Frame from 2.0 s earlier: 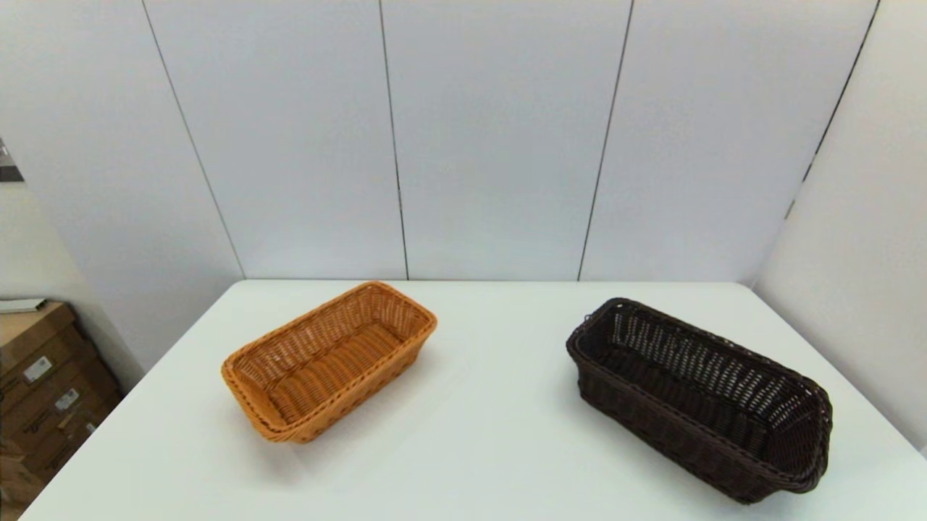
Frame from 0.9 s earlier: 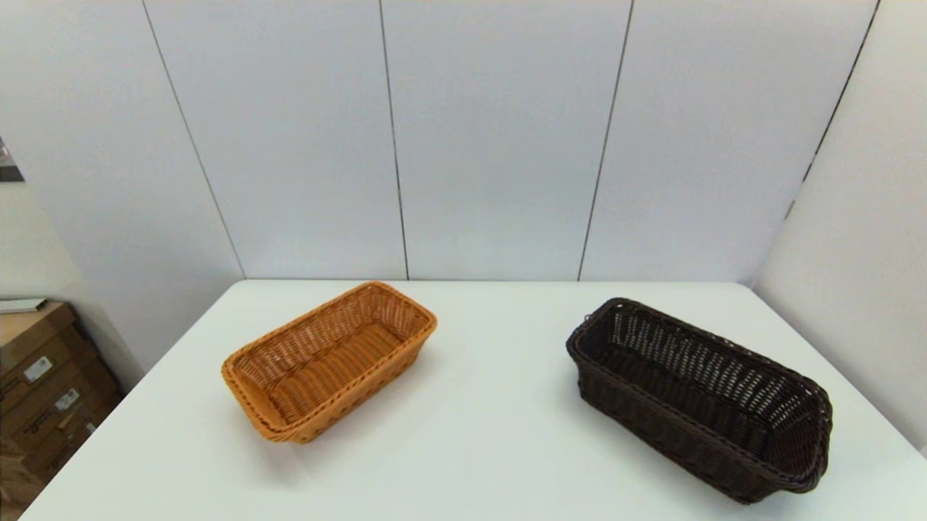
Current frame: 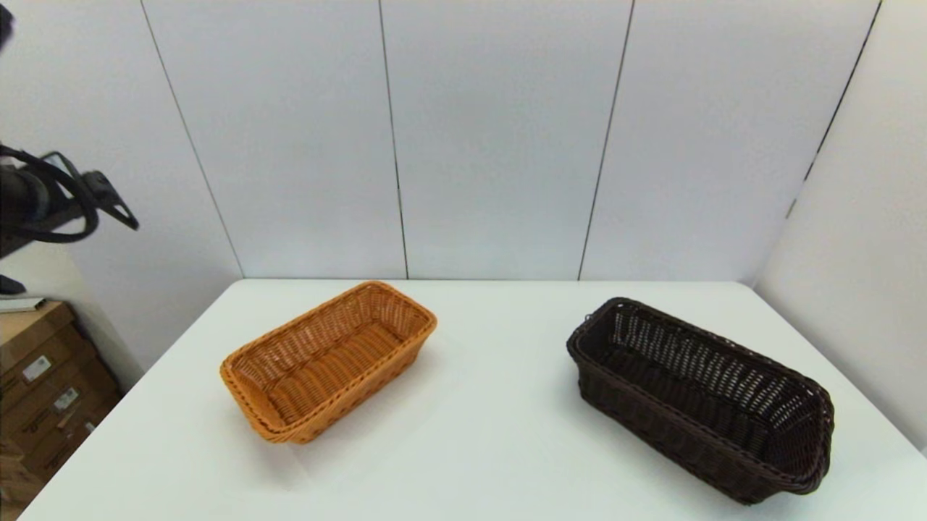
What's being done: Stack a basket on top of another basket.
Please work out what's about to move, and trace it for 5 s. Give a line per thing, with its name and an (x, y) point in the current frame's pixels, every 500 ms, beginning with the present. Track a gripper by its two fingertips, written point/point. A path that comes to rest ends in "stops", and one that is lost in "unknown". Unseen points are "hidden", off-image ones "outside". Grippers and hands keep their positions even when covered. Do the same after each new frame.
orange wicker basket: (330, 362) (330, 362) (330, 362) (330, 362) (330, 362) (330, 362) (330, 362) (330, 362) (332, 362) (333, 352) (342, 341)
robot's left gripper: (19, 277)/(128, 217) (122, 376)/(212, 314) (136, 448)/(224, 383) (184, 440)/(256, 381) (188, 447)/(260, 390) (205, 436)/(271, 384) (224, 436)/(288, 392) (230, 437)/(293, 395) (248, 426)/(278, 405) (262, 412)/(270, 406) (240, 361)/(249, 354)

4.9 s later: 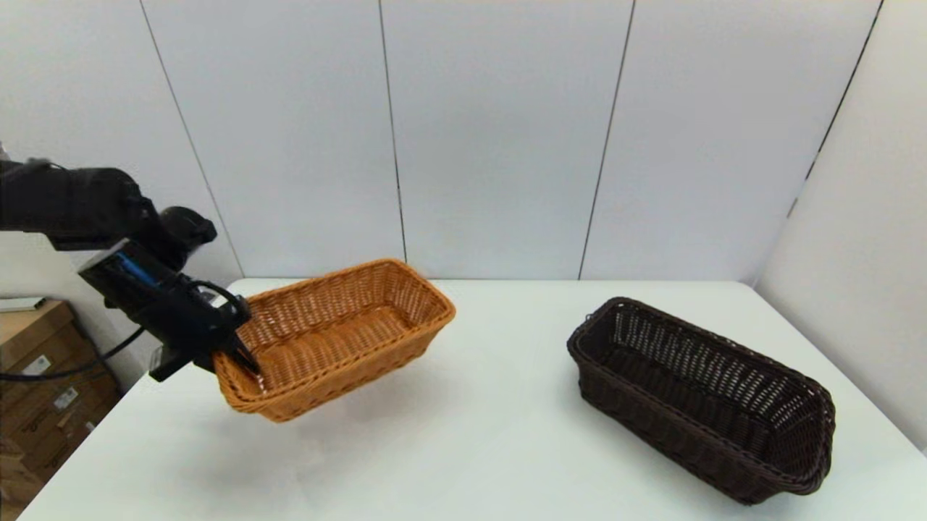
orange wicker basket: (333, 340) (367, 342) (400, 344) (435, 360) (454, 388) (455, 392) stops
robot's left gripper: (249, 378)/(258, 371) (231, 331)/(240, 325) (284, 338)/(293, 334) (353, 360)/(361, 358) (368, 384)/(376, 383) (370, 393)/(377, 391) (373, 394)/(381, 392) (374, 395)/(381, 393) (372, 396)/(384, 393) (343, 378)/(381, 367) (244, 306)/(296, 276)

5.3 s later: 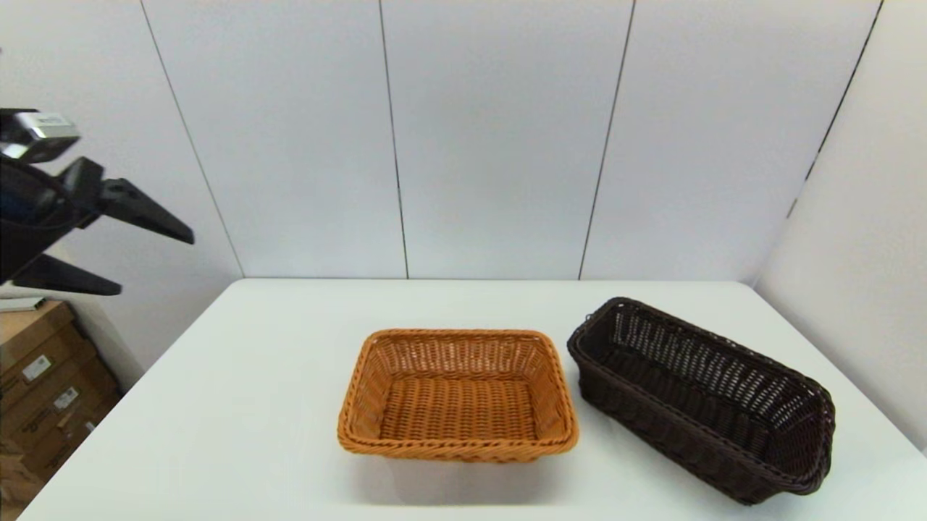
robot's left gripper: (132, 285)/(201, 238) outside outside outside outside outside stops

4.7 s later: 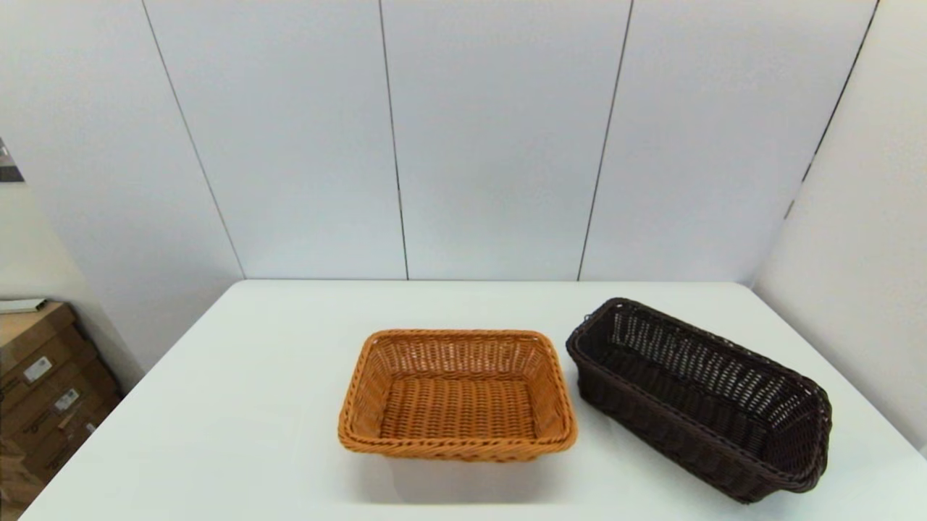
dark brown wicker basket: (700, 398) (700, 398) (700, 398) (700, 398) (700, 398) (700, 398) (700, 398) (700, 398) (710, 391) (749, 324) (750, 278)
robot's right gripper: outside outside (921, 356)/outside (815, 365)/(916, 426) (793, 401)/(880, 465) (767, 432)/(846, 497) (750, 438)/(823, 499) (764, 448)/(801, 478) (779, 450)/(788, 458) (829, 370)/(838, 378) (881, 304)/(890, 313)

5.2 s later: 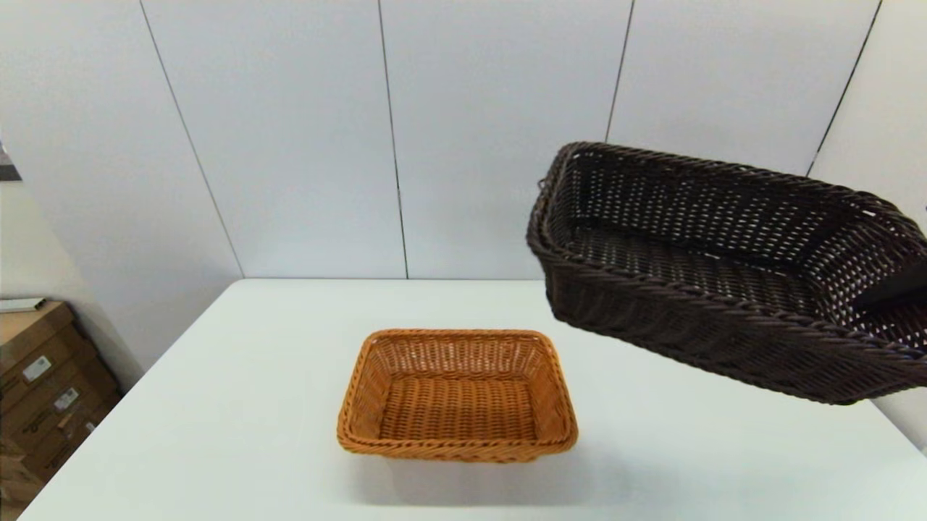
dark brown wicker basket: (739, 272) (644, 288) (549, 304) (492, 320) (433, 344) (426, 342) (435, 344) (446, 347) (450, 353) (449, 360) (447, 363)
robot's right gripper: (858, 303)/(867, 312) (719, 306)/(730, 312) (651, 305)/(661, 309) (591, 318)/(601, 321) (538, 337)/(547, 339) (522, 340)/(531, 343) (532, 332)/(540, 336) (540, 345)/(549, 348) (539, 348)/(548, 351) (536, 356)/(545, 358) (533, 360)/(541, 362)

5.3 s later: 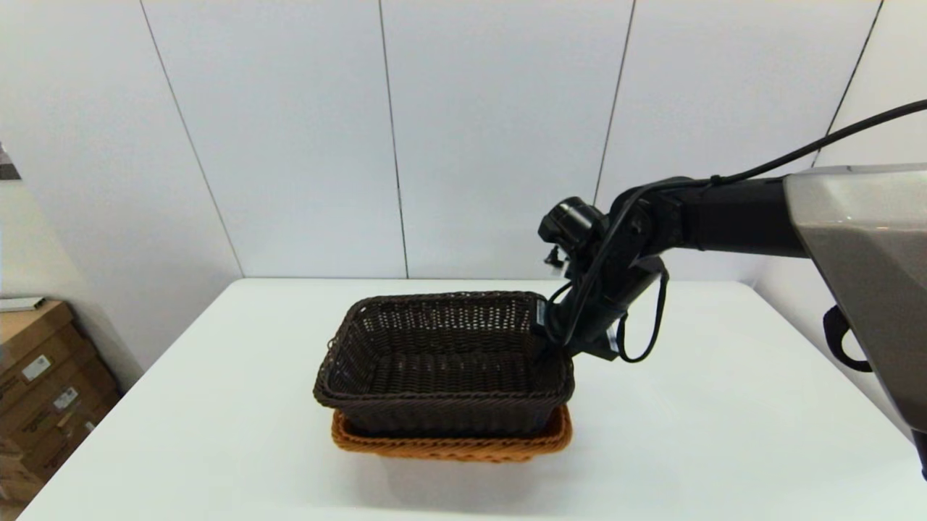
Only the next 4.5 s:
orange wicker basket: (452, 395) (454, 387) (456, 379) stops
robot's right gripper: (535, 361)/(543, 364) (533, 348)/(541, 350) (539, 352)/(546, 355) (530, 349)/(559, 360) (538, 288)/(587, 309) (629, 199)/(695, 222) (891, 136)/outside outside stops

